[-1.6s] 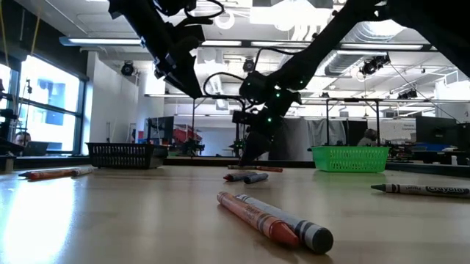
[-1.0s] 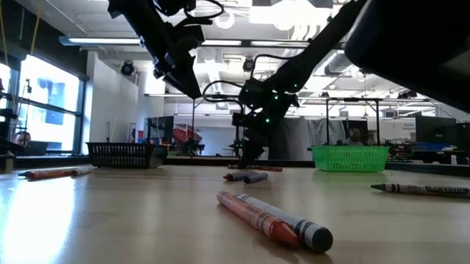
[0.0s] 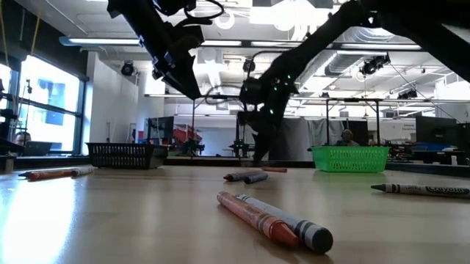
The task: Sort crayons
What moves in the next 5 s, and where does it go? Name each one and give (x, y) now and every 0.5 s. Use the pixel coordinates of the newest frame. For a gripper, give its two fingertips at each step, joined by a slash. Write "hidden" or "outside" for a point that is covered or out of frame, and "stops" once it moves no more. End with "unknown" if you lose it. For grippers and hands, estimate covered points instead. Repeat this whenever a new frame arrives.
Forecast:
green plastic basket: (350, 159) (355, 159) (360, 159) (364, 159) stops
robot's left gripper: (197, 98)/(200, 97) (185, 105)/(188, 104) (185, 103)/(188, 103) (185, 103)/(189, 102) (185, 103)/(189, 102) (188, 101)/(191, 101) (188, 101)/(191, 101) (187, 102)/(190, 102) (225, 99)/(227, 99) (255, 134)/(256, 137) (274, 147)/(274, 150)
robot's right gripper: (255, 162)/(255, 162) (295, 141)/(295, 141) (327, 140)/(327, 140) (352, 143)/(352, 143) (351, 146)/(353, 145) (345, 143)/(348, 144) (298, 122)/(299, 124) (284, 142)/(286, 143) (307, 123)/(309, 123) (331, 92)/(333, 93) (335, 90)/(337, 91)

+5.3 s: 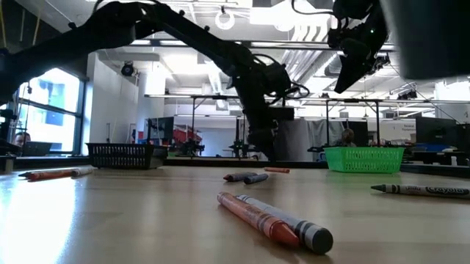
robot's left gripper: (276, 157)/(276, 160) (286, 150)/(284, 152) (289, 150)/(290, 151) (286, 152)/(286, 153) (282, 152)/(280, 154) (284, 157)/(282, 159) (289, 169)/(288, 171) (291, 167)/(291, 169) (293, 165)/(294, 167) (293, 141)/(295, 141) (247, 114)/(249, 114)
robot's right gripper: (337, 91)/(339, 92) (337, 92)/(339, 92) (338, 92)/(339, 93) (341, 93)/(342, 94) (343, 94)/(344, 95) (343, 94)/(344, 95) (343, 94)/(344, 95) (344, 95)/(345, 95) (345, 95)/(346, 96) (345, 105)/(347, 105) (308, 124)/(311, 126)

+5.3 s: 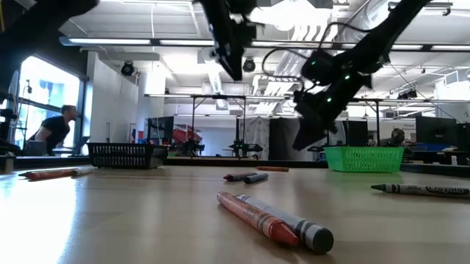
orange crayon: (272, 169) (272, 169) (274, 169) (275, 169) (282, 165) (289, 132) (288, 90) (280, 59) (277, 52) (277, 52) (276, 47)
robot's left gripper: (236, 79)/(239, 79) (205, 30)/(209, 30) (193, 16)/(197, 17) (189, 18)/(193, 18) (179, 22)/(183, 23) (172, 31)/(175, 32) (199, 71)/(202, 70) (226, 51)/(229, 46) (247, 48)/(250, 43) (257, 34)/(260, 27) (255, 38)/(260, 30)
robot's right gripper: (294, 148)/(297, 149) (272, 161)/(275, 161) (270, 171)/(273, 171) (275, 174)/(275, 174) (281, 166)/(281, 166) (287, 147)/(287, 147) (286, 80)/(286, 80) (276, 55)/(276, 55) (274, 49)/(274, 49) (274, 51)/(274, 51) (274, 47)/(274, 47)

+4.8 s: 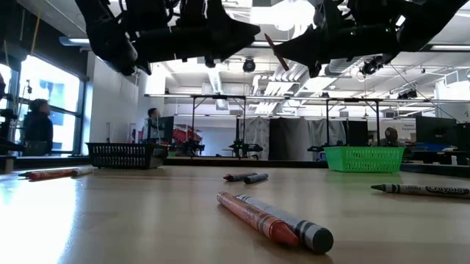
orange crayon: (277, 52) (275, 40) (272, 171) (272, 173) (272, 174) (272, 174) (272, 174) (273, 174) (275, 175) (274, 175) (271, 174)
robot's left gripper: (255, 37)/(260, 29) (261, 38)/(266, 29) (270, 31)/(275, 21) (270, 54)/(276, 46) (264, 82)/(271, 74) (259, 102)/(266, 94) (247, 115)/(255, 107) (227, 108)/(235, 101) (201, 99)/(210, 94) (198, 102)/(207, 98) (197, 104)/(205, 100)
robot's right gripper: (274, 51)/(274, 51) (272, 38)/(272, 38) (272, 37)/(272, 38) (274, 55)/(274, 55) (290, 101)/(290, 101) (289, 125)/(289, 128) (285, 168)/(285, 168) (282, 169)/(282, 169) (284, 170)/(283, 170) (288, 174)/(287, 174) (289, 184)/(289, 184)

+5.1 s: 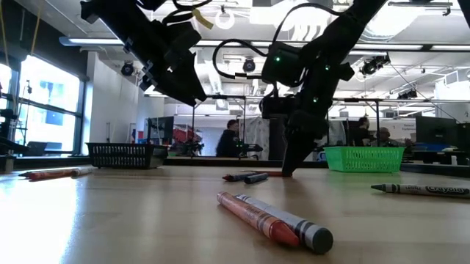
orange crayon: (269, 174) (270, 165) (268, 138) (253, 100) (229, 65) (222, 46) (217, 37) (218, 37) (219, 36) (220, 36) (212, 48)
robot's left gripper: (197, 104)/(205, 100) (194, 106)/(203, 102) (187, 108)/(196, 106) (204, 85)/(210, 76) (203, 71)/(207, 62) (206, 59)/(209, 49) (215, 40)/(218, 29) (216, 37)/(219, 25) (222, 27)/(224, 15) (223, 22)/(223, 22) (223, 25)/(223, 25)
robot's right gripper: (290, 188)/(290, 188) (288, 171)/(288, 171) (282, 146)/(282, 146) (265, 110)/(265, 110) (242, 76)/(242, 76) (232, 55)/(232, 55) (229, 53)/(229, 53) (228, 51)/(228, 51) (228, 51)/(228, 51) (227, 49)/(227, 49) (230, 54)/(230, 58)

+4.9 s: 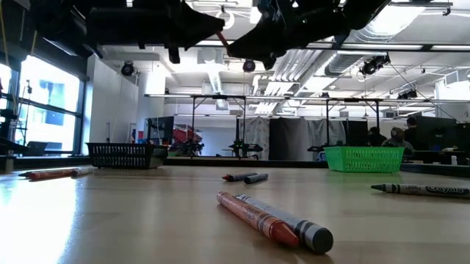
orange crayon: (220, 36) (178, 94) (148, 129) (137, 143) hidden hidden hidden hidden hidden hidden hidden
dark green crayon: (48, 173) (48, 173) (48, 173) (48, 173) (48, 173) (48, 173) (48, 173) (48, 173) (50, 173) (64, 167) (91, 150)
orange crayon: (53, 175) (53, 175) (53, 175) (53, 175) (53, 175) (53, 175) (53, 175) (53, 175) (59, 175) (73, 175) (87, 175)
dark gray-wrapped crayon: (82, 172) (82, 172) (82, 172) (82, 172) (82, 172) (82, 172) (82, 172) (82, 172) (82, 172) (101, 172) (147, 172)
robot's left gripper: (223, 24)/(223, 24) (198, 77)/(198, 77) (147, 122)/(147, 122) (145, 127)/(153, 127) (189, 91)/(195, 85) (82, 125)/(90, 121) (48, 138)/(57, 138) (40, 159)/(48, 161) (47, 173)/(55, 176) (39, 183)/(42, 185) (49, 170)/(49, 170)
robot's right gripper: (229, 52)/(229, 54) (258, 70)/(260, 74) (285, 94)/(286, 98) (296, 102)/(296, 104) (315, 112)/(314, 114) (314, 112)/(312, 114) (309, 109)/(307, 111) stops

